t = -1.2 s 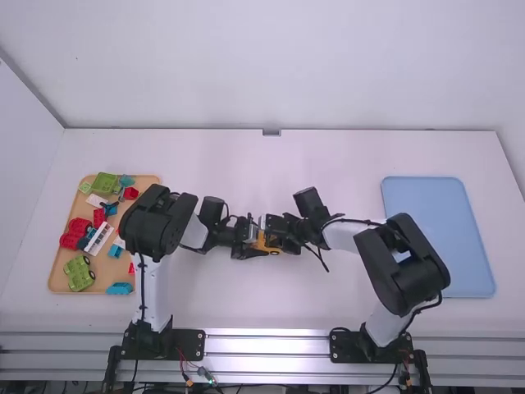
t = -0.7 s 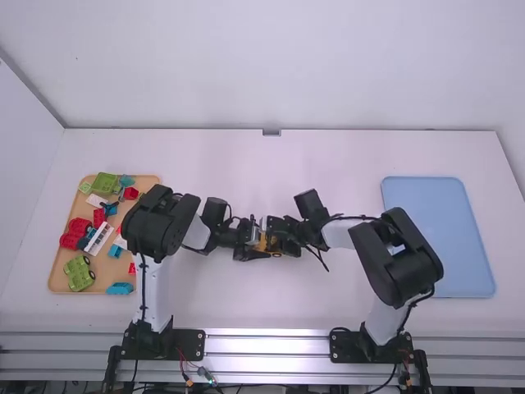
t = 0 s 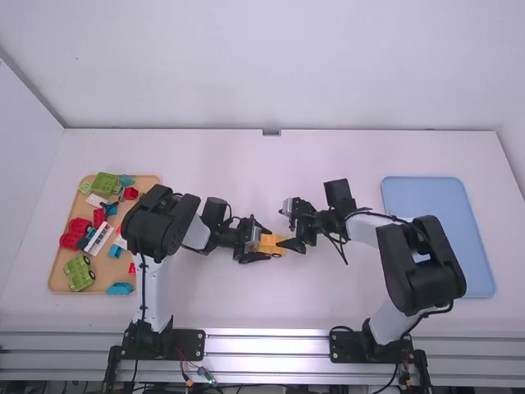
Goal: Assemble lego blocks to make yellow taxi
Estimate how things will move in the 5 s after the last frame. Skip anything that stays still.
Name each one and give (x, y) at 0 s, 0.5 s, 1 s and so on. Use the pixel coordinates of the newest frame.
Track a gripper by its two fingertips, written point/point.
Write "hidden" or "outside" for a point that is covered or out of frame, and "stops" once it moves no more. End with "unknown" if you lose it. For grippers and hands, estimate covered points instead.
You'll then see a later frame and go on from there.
yellow lego taxi: (270, 245) (269, 244) (268, 244) (269, 242) (338, 199) (377, 212) (413, 229) hidden hidden hidden hidden
robot's left gripper: (272, 235)/(270, 257) (262, 228)/(265, 257) (220, 191)/(236, 222) (200, 182)/(226, 200) (178, 171)/(211, 178) (170, 168)/(203, 170) (171, 173)/(204, 175) (163, 151)/(199, 154) (149, 145)/(182, 147) (150, 173)/(170, 174) (161, 208)/(167, 208)
robot's right gripper: (277, 243)/(279, 212) (278, 253)/(284, 222) (261, 256)/(265, 226) (261, 249)/(264, 232) (324, 208)/(337, 194) (409, 210)/(429, 211) (397, 220)/(429, 225) (385, 183)/(425, 178) (372, 176)/(406, 171) (377, 189)/(397, 189) (376, 218)/(382, 218)

